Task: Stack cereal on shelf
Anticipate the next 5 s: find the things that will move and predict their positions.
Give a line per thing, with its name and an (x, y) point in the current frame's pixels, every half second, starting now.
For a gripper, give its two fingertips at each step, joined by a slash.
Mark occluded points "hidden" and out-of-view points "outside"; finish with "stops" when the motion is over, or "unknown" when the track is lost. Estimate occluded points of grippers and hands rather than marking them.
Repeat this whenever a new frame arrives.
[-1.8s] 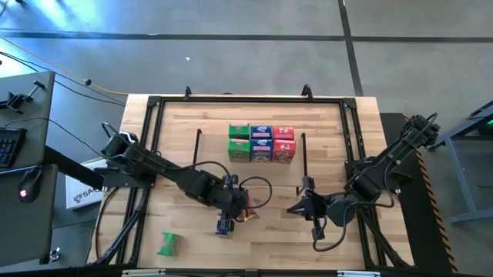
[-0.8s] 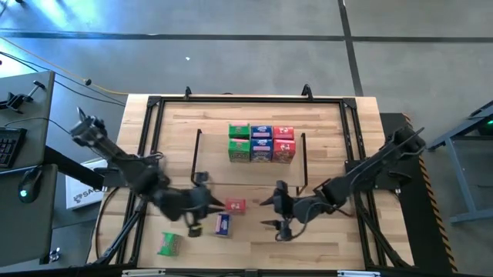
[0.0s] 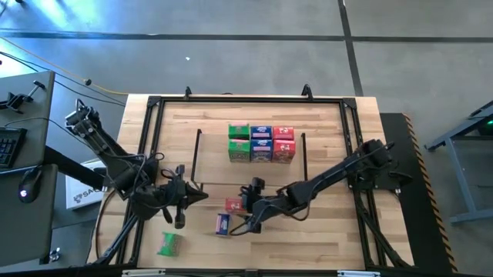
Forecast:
red cereal box: (235, 207) (234, 207) (238, 209) (239, 209) (239, 210) (243, 208) (263, 191) (279, 176) (281, 167) stops
robot's left gripper: (208, 196)/(208, 196) (208, 196)/(208, 196) (208, 196)/(208, 196) (208, 196)/(208, 196) (208, 196)/(208, 196) (208, 196)/(208, 196) (208, 195)/(208, 195) (210, 190)/(210, 191) (211, 190)/(211, 190) (211, 191)/(211, 191) (218, 191)/(218, 191)
robot's right gripper: (237, 214)/(239, 196) (237, 210)/(238, 201) (238, 212)/(240, 201) (241, 214)/(242, 202) (242, 215)/(243, 204) (244, 215)/(244, 208) (256, 211)/(255, 203) (283, 176)/(282, 168) (282, 169)/(283, 160) (284, 166)/(285, 154) (293, 165)/(295, 150)

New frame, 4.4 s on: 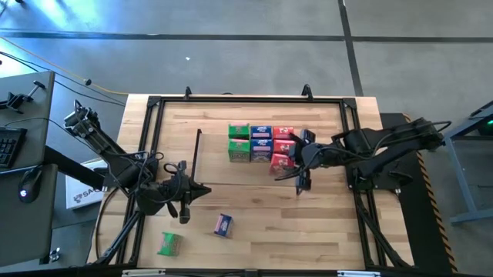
robot's left gripper: (211, 191)/(211, 191) (215, 190)/(215, 190) (237, 189)/(237, 190) (249, 182)/(249, 182) (243, 183)/(243, 183) (237, 189)/(237, 189) (235, 190)/(235, 190) (233, 191)/(233, 192) (231, 193)/(231, 194) (230, 189)/(230, 189) (240, 182)/(240, 182)
robot's right gripper: (284, 168)/(285, 157) (289, 164)/(291, 150) (302, 176)/(304, 170) (281, 189)/(281, 188) (267, 178)/(267, 178) (269, 178)/(270, 177) (267, 182)/(267, 181) (271, 176)/(271, 175) (269, 181)/(269, 180) (264, 177)/(265, 176) (268, 181)/(269, 180)

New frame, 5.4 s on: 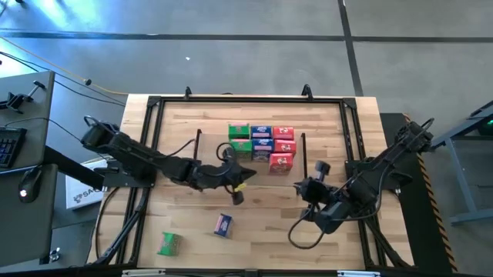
robot's left gripper: (257, 172)/(257, 173) (261, 169)/(261, 169) (236, 169)/(236, 169) (231, 167)/(231, 167) (231, 170)/(231, 170) (254, 179)/(254, 179) (256, 172)/(256, 172) (265, 169)/(265, 169) (270, 168)/(271, 168) (273, 166)/(273, 167) (275, 174)/(275, 175)
robot's right gripper: (293, 185)/(293, 184) (297, 179)/(298, 178) (309, 156)/(309, 156) (296, 153)/(297, 152) (303, 153)/(303, 152) (302, 174)/(303, 173) (299, 172)/(299, 171) (297, 174)/(297, 173) (294, 173)/(294, 173) (288, 178)/(289, 177) (288, 180)/(288, 179)

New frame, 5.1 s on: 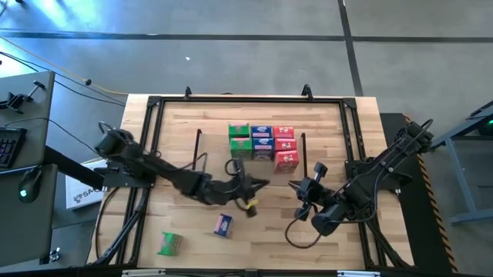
blue cereal box: (223, 226) (223, 226) (223, 226) (225, 229) (225, 229) (226, 229) (233, 219) (254, 185) (259, 170) (260, 166) (256, 169)
robot's left gripper: (270, 180)/(270, 180) (225, 207)/(226, 210) (218, 213)/(224, 224) (219, 218)/(226, 231) (217, 221)/(226, 235) (216, 222)/(223, 236) (226, 213)/(227, 221) (250, 172)/(250, 181) (253, 164)/(253, 174) (254, 158)/(255, 173) (247, 157)/(247, 173)
robot's right gripper: (288, 182)/(289, 181) (281, 196)/(281, 196) (280, 199)/(280, 199) stops

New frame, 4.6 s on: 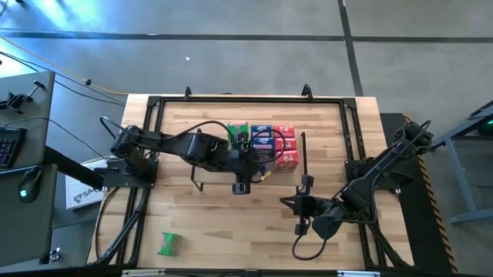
robot's left gripper: (255, 155)/(256, 170) (240, 166)/(240, 179) (238, 175)/(238, 176) (248, 164)/(248, 164) (250, 167)/(250, 167) (243, 181)/(243, 182) (248, 187)/(248, 188) (249, 189)/(249, 190) (250, 188)/(250, 189) (253, 186)/(253, 187) (256, 181)/(256, 182)
robot's right gripper: (280, 200)/(280, 200) (280, 200)/(280, 200) (276, 198)/(276, 197) (268, 192)/(268, 192) (264, 182)/(264, 182) (270, 191)/(270, 191) (272, 179)/(272, 179) (273, 182)/(273, 182) (272, 173)/(272, 173) (272, 183)/(272, 183) (267, 174)/(267, 174)

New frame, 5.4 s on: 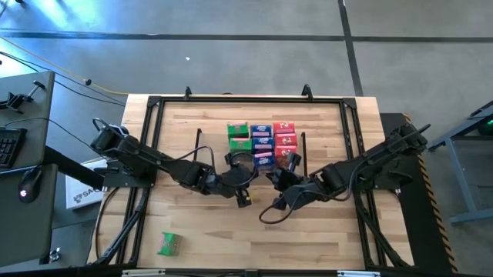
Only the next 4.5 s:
green cereal box: (169, 245) (169, 245) (169, 245) (169, 245) (169, 245) (169, 245) (170, 246) (176, 240) (204, 204) (221, 183)
robot's left gripper: (258, 174)/(258, 175) (258, 169)/(258, 169) (254, 189)/(254, 189) (210, 211)/(211, 214) (173, 227)/(184, 234) (154, 244)/(171, 250) (159, 243)/(176, 248) (163, 239)/(173, 243) (191, 208)/(195, 216) (220, 161)/(221, 171)
robot's right gripper: (266, 175)/(266, 175) (271, 184)/(271, 183) (279, 191)/(279, 191) (277, 205)/(277, 205) (277, 205)/(277, 205) (276, 207)/(276, 207) stops

